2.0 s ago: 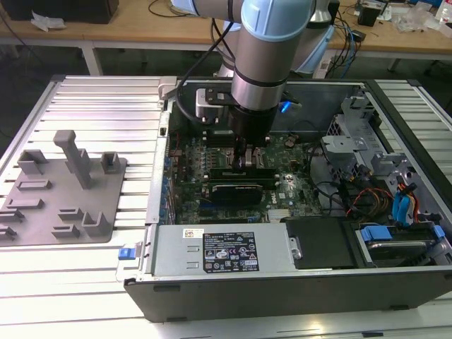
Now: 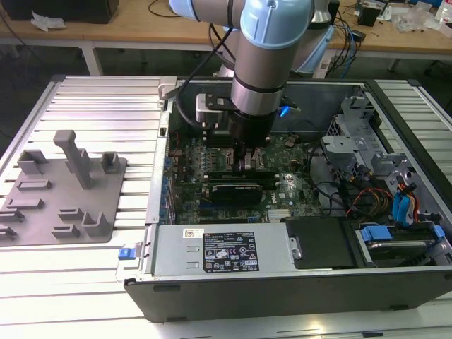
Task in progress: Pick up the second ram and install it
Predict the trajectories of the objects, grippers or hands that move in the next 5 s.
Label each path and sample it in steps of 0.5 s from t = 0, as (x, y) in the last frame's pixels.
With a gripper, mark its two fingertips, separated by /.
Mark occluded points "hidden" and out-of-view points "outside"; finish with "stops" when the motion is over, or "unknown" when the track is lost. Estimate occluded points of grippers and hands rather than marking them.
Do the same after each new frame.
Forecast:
gripper: (233, 185)/(233, 185) (233, 185)/(233, 185) (233, 183)/(233, 186) (233, 179)/(234, 181) (239, 177)/(239, 180) (243, 177)/(243, 179) (243, 178)/(243, 178) (244, 178)/(244, 178) (244, 178)/(244, 178) (244, 178)/(244, 178) (251, 178)/(251, 178)

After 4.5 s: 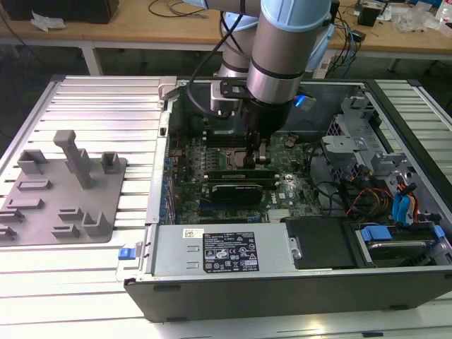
gripper: (244, 178)/(244, 178) (251, 178)/(251, 178) (257, 178)/(257, 178) (264, 178)/(264, 178) (264, 178)/(264, 178) (267, 178)/(267, 178) (267, 179)/(267, 179) stops

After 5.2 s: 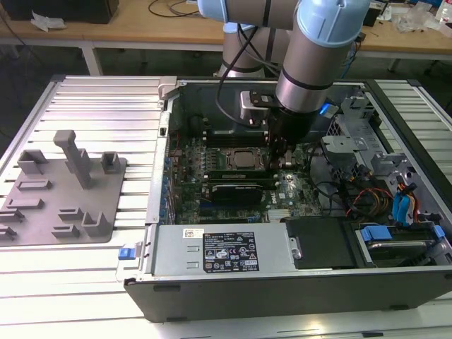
gripper: (267, 182)/(267, 182) (267, 183)/(267, 183) (268, 178)/(268, 178) (267, 177)/(267, 177) (260, 177)/(260, 177) (253, 177)/(253, 177) (245, 177)/(245, 177) (235, 178)/(235, 178) (225, 178)/(225, 178) (225, 179)/(225, 179) (223, 181)/(223, 181)

